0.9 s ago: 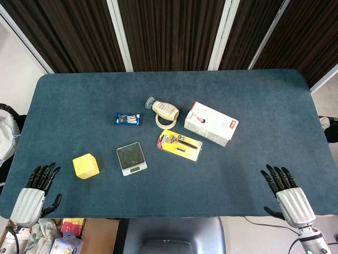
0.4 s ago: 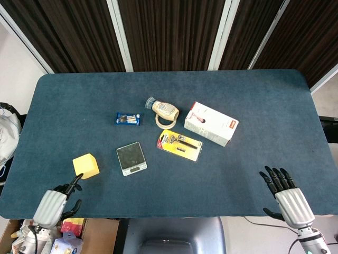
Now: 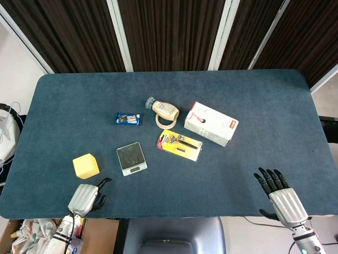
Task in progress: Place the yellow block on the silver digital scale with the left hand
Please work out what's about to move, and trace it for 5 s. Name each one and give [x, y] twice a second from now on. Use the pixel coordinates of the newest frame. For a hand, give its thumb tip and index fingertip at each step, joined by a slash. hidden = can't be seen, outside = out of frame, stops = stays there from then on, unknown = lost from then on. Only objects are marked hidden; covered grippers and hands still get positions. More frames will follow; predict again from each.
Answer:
yellow block: [86, 166] [86, 166] [86, 166] [86, 166] [86, 166] [86, 166] [86, 166] [86, 166] [86, 166] [87, 167] [96, 160]
left robot hand: [105, 196]/[111, 179] [116, 189]/[123, 174] [119, 188]/[126, 173] [119, 188]/[126, 173] [119, 187]/[127, 172] [120, 186]/[127, 170] [119, 184]/[128, 164] [85, 186]/[87, 162] [81, 178]/[81, 151] [88, 175]/[89, 155] [101, 166]/[101, 151]

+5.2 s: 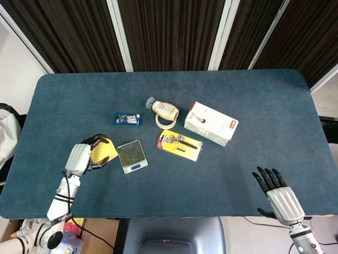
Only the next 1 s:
yellow block: [104, 151] [126, 150] [127, 153]
left robot hand: [108, 158]/[108, 142] [132, 157]/[134, 142] [132, 159]/[134, 144]

